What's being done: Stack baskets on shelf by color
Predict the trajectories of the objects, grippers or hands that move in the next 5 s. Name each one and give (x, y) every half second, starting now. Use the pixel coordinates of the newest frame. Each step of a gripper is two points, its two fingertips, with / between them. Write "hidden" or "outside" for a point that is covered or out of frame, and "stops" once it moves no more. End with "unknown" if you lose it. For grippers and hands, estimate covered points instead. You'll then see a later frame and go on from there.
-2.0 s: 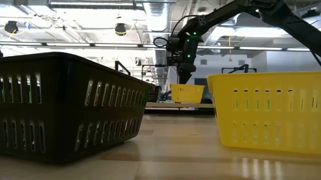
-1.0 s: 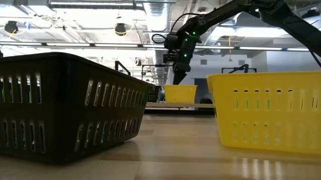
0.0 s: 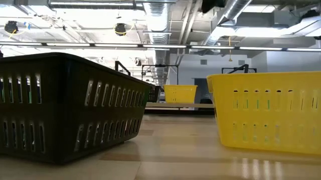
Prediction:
small green basket: (244, 111) (244, 111) (244, 111) (244, 111) (244, 111) (244, 111) (244, 111) (241, 98) (233, 75) (223, 70) (213, 65)
robot's right gripper: (203, 8)/(205, 13) (253, 19)/(253, 24) (248, 77)/(249, 79) (236, 91)/(236, 93) (236, 73)/(236, 78) (245, 76)/(244, 83) (247, 106)/(245, 107) (248, 116)/(248, 116) (218, 31)/(218, 31) (217, 43)/(217, 43) (212, 61)/(212, 61)

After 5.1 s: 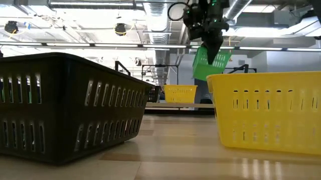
small green basket: (211, 64) (211, 75) (211, 87) (210, 92) (210, 94) stops
robot's left gripper: outside outside outside outside outside outside (102, 21)/(104, 20) (81, 66)/(85, 65) (78, 80)/(81, 80) (15, 75)/(15, 73) outside
robot's right gripper: (212, 64)/(212, 64) (217, 82)/(217, 82) (218, 94)/(218, 94) (215, 96)/(215, 96) (218, 96)/(216, 96) (209, 70)/(208, 72) (189, 8)/(189, 11) outside outside outside outside

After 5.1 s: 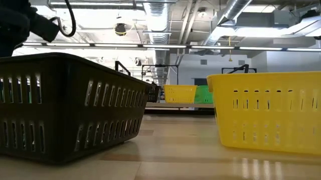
small green basket: (28, 103) (28, 103) (28, 103) (28, 103) (40, 90) (72, 59) (87, 49) (103, 38) (118, 28) (121, 27) (123, 28)
robot's left gripper: outside outside (20, 76)/(23, 77) (9, 87)/(8, 89) outside (63, 57)/(63, 57) (90, 16)/(90, 16) (100, 16)/(100, 16) (104, 26)/(104, 26) (108, 25)/(108, 25) (109, 25)/(109, 25)
robot's right gripper: outside outside outside outside outside outside outside (144, 11)/(147, 12) outside (138, 20)/(143, 19) (135, 23)/(139, 24)

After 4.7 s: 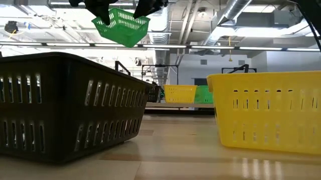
small green basket: (122, 28) (124, 28) (128, 21) (138, 26) (178, 33) (198, 41) (211, 49) (211, 62) (212, 71) (214, 78) (213, 79)
robot's left gripper: (108, 25)/(108, 25) (111, 24)/(111, 24) (126, 8)/(126, 8) outside outside outside outside stops
robot's right gripper: (135, 18)/(141, 18) (136, 30)/(139, 31) (140, 33)/(140, 33) (141, 33)/(141, 33) (187, 37)/(187, 37) (213, 39)/(213, 39) (224, 60)/(224, 60) (218, 72)/(218, 72) (221, 77)/(221, 77) (223, 81)/(223, 81) (222, 86)/(222, 86)

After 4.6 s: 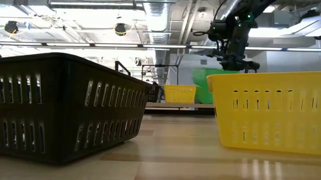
small yellow basket: (180, 94) (180, 94) (180, 94) (180, 94) (180, 94) (180, 94) (180, 94) (180, 94) (176, 94) (171, 94) (169, 93)
small green basket: (212, 95) (211, 95) (210, 95) (210, 95) (210, 95) (210, 95) (210, 95) (210, 95) (208, 95) (206, 95) (204, 95)
small green basket: (215, 79) (212, 79) (210, 79) (208, 79) (211, 81) (214, 83) (217, 84) (217, 84) (211, 90) (207, 91) (205, 92)
robot's right gripper: (225, 84)/(225, 84) (222, 86)/(222, 86) (220, 85)/(224, 86) (212, 70)/(219, 73) (210, 65)/(216, 68) (211, 65)/(216, 68) (219, 68)/(221, 69) (218, 76)/(226, 78) (220, 82)/(223, 82) (216, 81)/(218, 81) (213, 74)/(215, 74)

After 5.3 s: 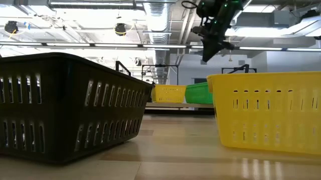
robot's left gripper: outside outside outside outside (104, 6)/(111, 2) (69, 48)/(74, 50) (82, 71)/(83, 74) (103, 73)/(107, 74) (89, 89)/(90, 92) (81, 112)/(78, 116) (80, 105)/(80, 105)
robot's right gripper: (203, 61)/(205, 62) (196, 84)/(197, 84) (196, 87)/(196, 87) (198, 83)/(198, 83) (204, 8)/(205, 8) outside outside outside outside outside outside

